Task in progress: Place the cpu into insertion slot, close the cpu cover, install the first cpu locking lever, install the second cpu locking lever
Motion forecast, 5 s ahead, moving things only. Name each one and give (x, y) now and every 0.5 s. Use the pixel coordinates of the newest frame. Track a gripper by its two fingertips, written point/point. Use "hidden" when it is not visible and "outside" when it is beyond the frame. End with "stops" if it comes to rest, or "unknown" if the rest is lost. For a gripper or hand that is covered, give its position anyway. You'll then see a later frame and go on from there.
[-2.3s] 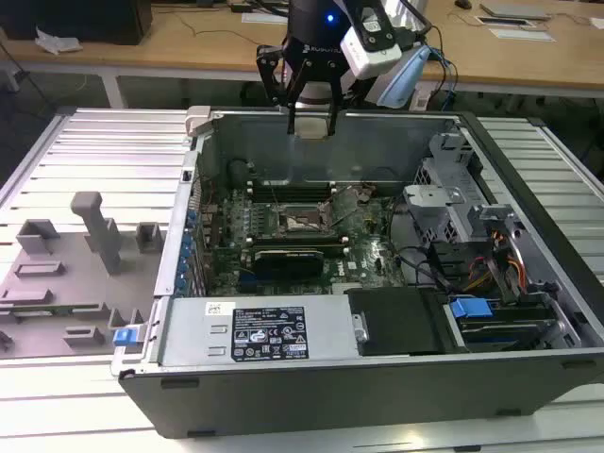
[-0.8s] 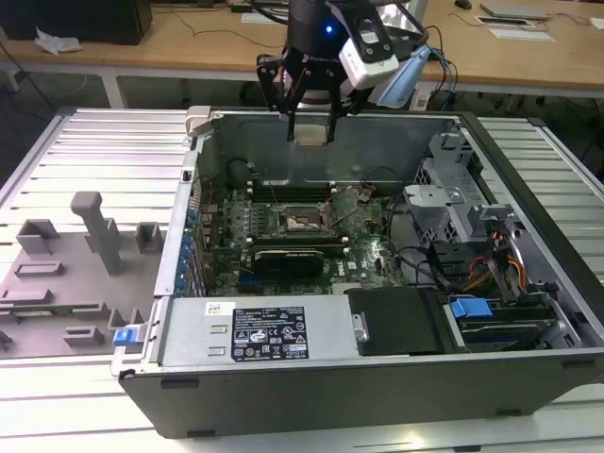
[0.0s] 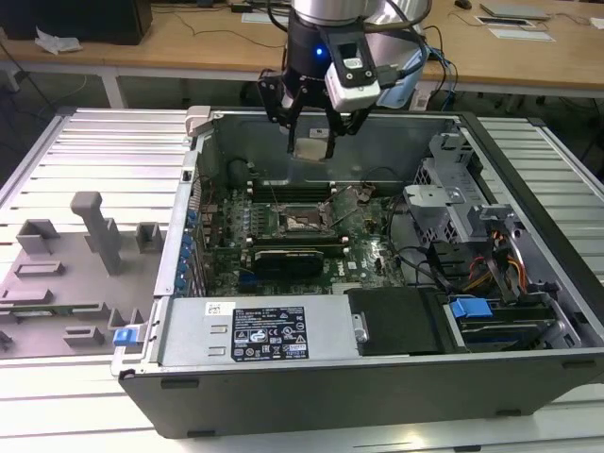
silver square CPU: (310, 149) (310, 152) (310, 154) (310, 156) (311, 158) (311, 159) (312, 160) (312, 161) (313, 163) stops
gripper: (326, 155)/(294, 150) (327, 159)/(296, 151) (327, 162)/(298, 152) (328, 164)/(300, 153) (328, 166)/(302, 153) (328, 168)/(304, 153) (327, 170)/(306, 154) (326, 173)/(309, 154) (326, 175)/(311, 155) (325, 176)/(313, 156) (323, 179)/(316, 158)

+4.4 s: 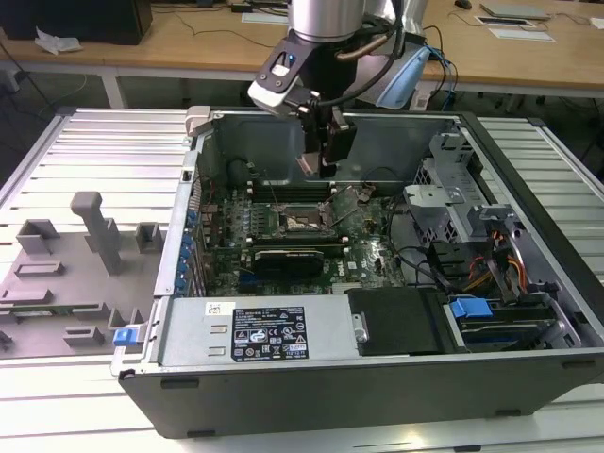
silver square CPU: (313, 163) (315, 165) (316, 168) (315, 171) (313, 176) (311, 184) (310, 190) (308, 196) (307, 202) stops
gripper: (325, 176)/(313, 156) (323, 178)/(315, 158) (322, 181)/(317, 161) (320, 184)/(317, 163) (319, 189)/(314, 169) (317, 197)/(313, 177) (316, 203)/(312, 182) (312, 210)/(309, 189) (311, 215)/(308, 195) stops

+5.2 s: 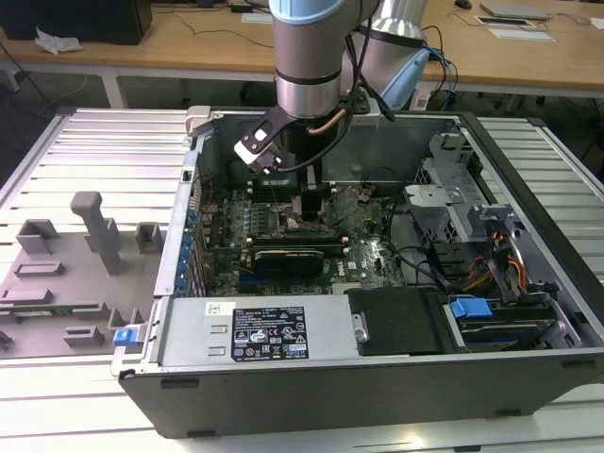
gripper: (310, 218)/(307, 198) (308, 219)/(307, 199) (307, 220)/(305, 200) (306, 222)/(304, 203) stops

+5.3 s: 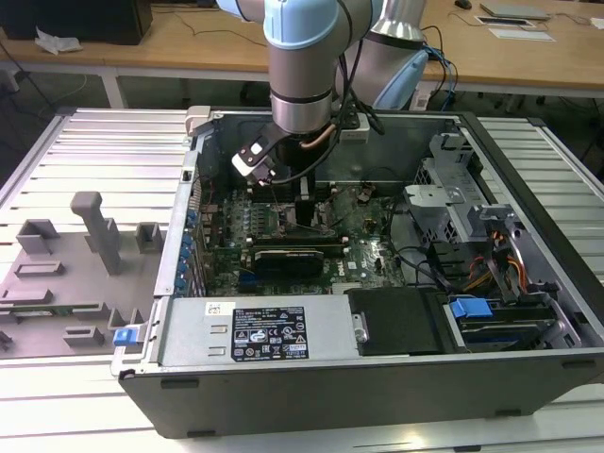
gripper: (304, 226)/(302, 204) (304, 219)/(303, 213) (303, 216)/(303, 216) (304, 212)/(304, 212) (305, 203)/(305, 203) (305, 196)/(305, 196) (306, 191)/(306, 191) stops

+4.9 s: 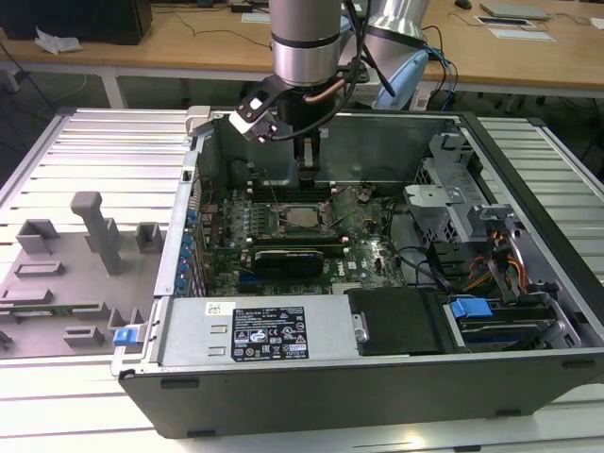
gripper: (307, 188)/(307, 188) (319, 188)/(319, 188) (337, 189)/(337, 189) (351, 190)/(351, 190) (364, 190)/(364, 190) (368, 194)/(368, 194) (368, 199)/(368, 199) (368, 200)/(368, 199) (363, 199)/(363, 198) (354, 197)/(354, 197) (351, 197)/(351, 197)

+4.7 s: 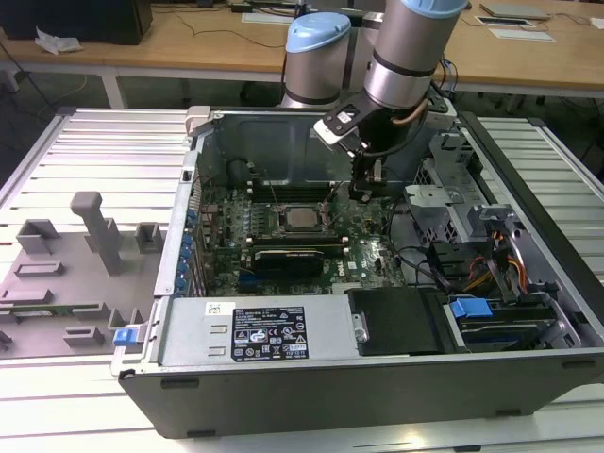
metal CPU socket cover: (335, 203) (330, 203) (325, 202) (317, 204) (303, 218) stops
gripper: (354, 197)/(354, 197) (348, 197)/(348, 197) (341, 196)/(340, 196) (333, 195)/(333, 195) (327, 195)/(327, 195) (327, 197)/(327, 197) (327, 198)/(327, 197) (321, 199)/(321, 199) (315, 202)/(315, 202) (307, 204)/(307, 204) (305, 205)/(305, 205)

